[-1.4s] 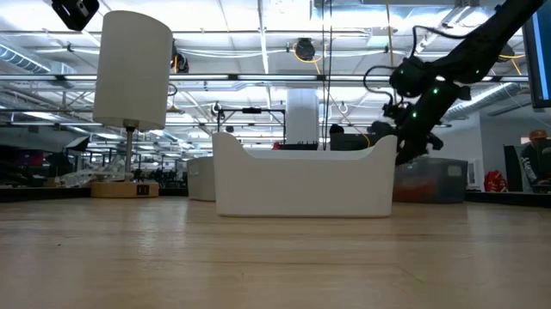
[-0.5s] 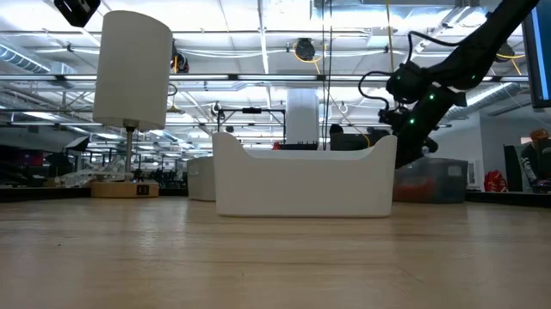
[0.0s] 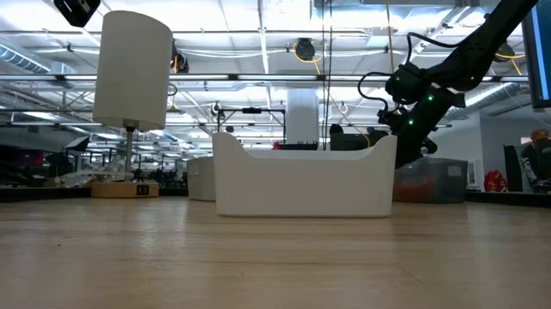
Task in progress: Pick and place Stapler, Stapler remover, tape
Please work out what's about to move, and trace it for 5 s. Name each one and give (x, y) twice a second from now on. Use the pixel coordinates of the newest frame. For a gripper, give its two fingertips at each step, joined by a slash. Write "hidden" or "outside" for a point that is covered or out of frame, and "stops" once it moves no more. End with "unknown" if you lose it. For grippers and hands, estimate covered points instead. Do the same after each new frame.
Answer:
robot's left gripper: outside outside outside outside outside (192, 28)/(184, 6) (151, 21)/outside (135, 39)/(121, 18) (136, 52)/(127, 36) (143, 51)/(133, 35) (149, 78)/(142, 64)
robot's right gripper: (378, 172)/(390, 172) (387, 173)/(400, 172) (381, 133)/(393, 138) (404, 86)/(405, 87) (433, 73)/(433, 73) (414, 86)/(414, 86) (419, 105)/(419, 105) (428, 100)/(428, 100) (439, 86)/(439, 86) (424, 120)/(424, 120) (424, 117)/(424, 117)

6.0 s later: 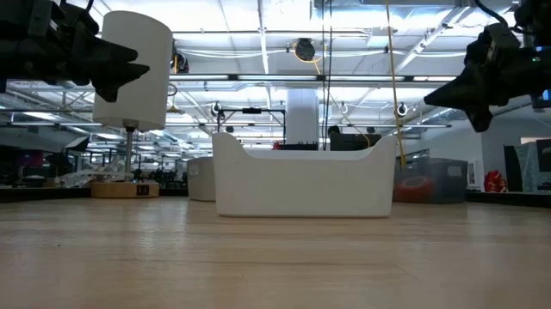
robot's left gripper: (150, 70)/(140, 57) (148, 68)/(138, 55) (148, 74)/(137, 61) (147, 81)/(137, 66) (147, 82)/(135, 71) (149, 57)/(139, 43) (148, 70)/(137, 57) stops

